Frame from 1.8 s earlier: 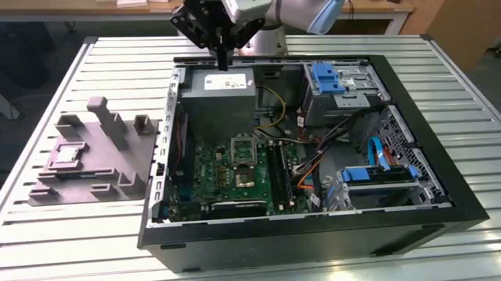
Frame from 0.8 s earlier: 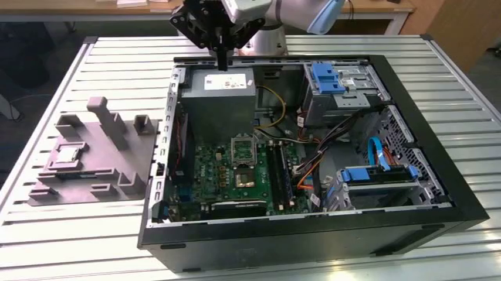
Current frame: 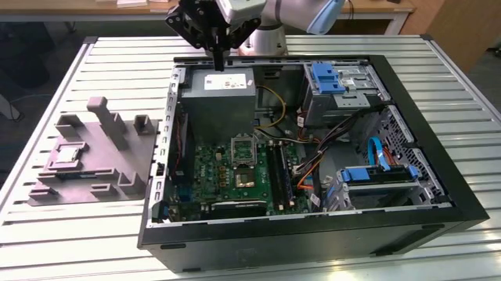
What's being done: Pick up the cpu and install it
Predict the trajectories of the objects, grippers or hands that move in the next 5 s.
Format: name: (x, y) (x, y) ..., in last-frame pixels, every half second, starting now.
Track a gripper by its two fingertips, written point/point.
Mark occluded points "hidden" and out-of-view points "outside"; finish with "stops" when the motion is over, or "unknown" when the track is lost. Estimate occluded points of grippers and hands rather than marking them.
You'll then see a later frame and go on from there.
gripper: (222, 71)/(222, 71) (219, 71)/(219, 71) (219, 71)/(218, 71) (218, 71)/(217, 71) (216, 71)/(216, 71) (215, 71)/(215, 71) (214, 71)/(213, 71) stops

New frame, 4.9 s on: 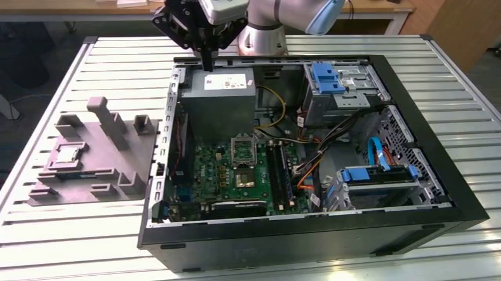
gripper: (211, 71)/(210, 71) (210, 71)/(210, 71) (210, 71)/(209, 71) (209, 71)/(209, 71) (208, 71)/(208, 71) (207, 71)/(207, 71) (206, 71)/(206, 71) (206, 72)/(205, 72) (205, 72)/(205, 72) (199, 72)/(199, 72) (198, 72)/(198, 72)

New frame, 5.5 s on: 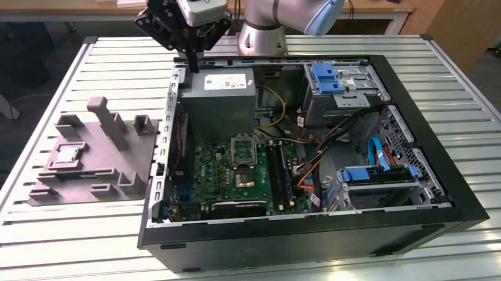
gripper: (197, 72)/(197, 72) (196, 73)/(196, 73) (194, 73)/(194, 73) (194, 73)/(193, 73) (189, 75)/(189, 75) (188, 76)/(188, 76) (187, 76)/(187, 76) stops

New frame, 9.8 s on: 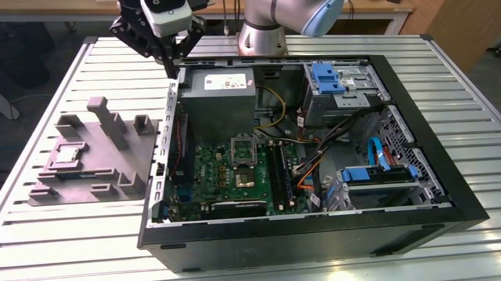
gripper: (177, 79)/(177, 79) (175, 79)/(175, 79) (170, 80)/(170, 80) (169, 80)/(169, 80) (169, 80)/(169, 80) (168, 80)/(168, 80) (165, 80)/(165, 80) (164, 81)/(164, 81) (163, 81)/(163, 81) (159, 81)/(159, 81) (151, 81)/(151, 81)

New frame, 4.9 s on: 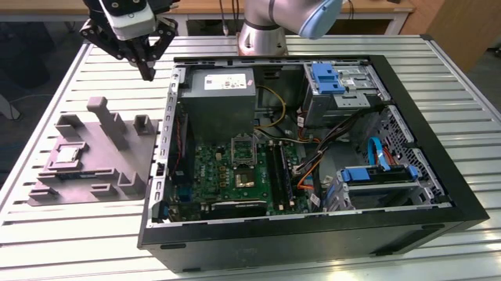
gripper: (152, 81)/(152, 81) (149, 82)/(148, 82) (146, 82)/(146, 82) (144, 82)/(143, 82) (142, 83)/(141, 83) (140, 83)/(139, 83) (137, 83)/(137, 83) (135, 84)/(135, 84) (133, 84)/(133, 84) (131, 84)/(131, 84) (129, 85)/(129, 85)

